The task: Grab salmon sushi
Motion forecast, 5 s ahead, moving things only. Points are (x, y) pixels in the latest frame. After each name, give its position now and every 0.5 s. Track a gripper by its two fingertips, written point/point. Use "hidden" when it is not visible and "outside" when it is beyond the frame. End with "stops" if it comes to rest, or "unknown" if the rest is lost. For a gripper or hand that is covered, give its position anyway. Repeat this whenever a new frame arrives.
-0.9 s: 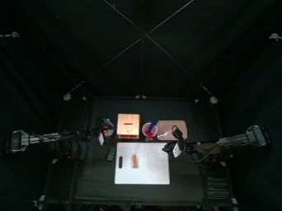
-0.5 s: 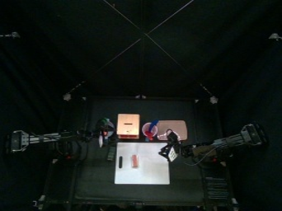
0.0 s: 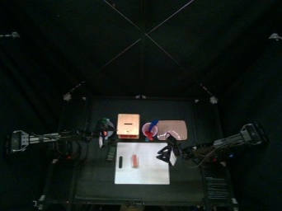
robot's right gripper: (157, 158)/(159, 152) (157, 157)/(159, 151) (157, 157)/(159, 151) (157, 157)/(159, 151) (157, 157)/(159, 151) (153, 160)/(155, 154) (145, 160)/(150, 157) (136, 161)/(144, 158) (132, 162)/(141, 159) (129, 161)/(138, 158) (129, 159)/(139, 158)

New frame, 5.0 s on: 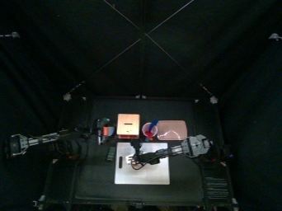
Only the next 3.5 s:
salmon sushi: (135, 161) (135, 161) (141, 162) (153, 154) (168, 140) (175, 133) stops
robot's left gripper: (117, 127)/(118, 138) (117, 127)/(117, 138) (117, 127)/(117, 137) (116, 124)/(117, 134) (116, 123)/(117, 132) stops
robot's right gripper: (129, 159)/(139, 158) (130, 160)/(138, 158) (140, 160)/(147, 158) (159, 151)/(167, 149) (168, 134)/(175, 133) (168, 130)/(175, 130) (166, 129)/(174, 128) (164, 128)/(172, 126)

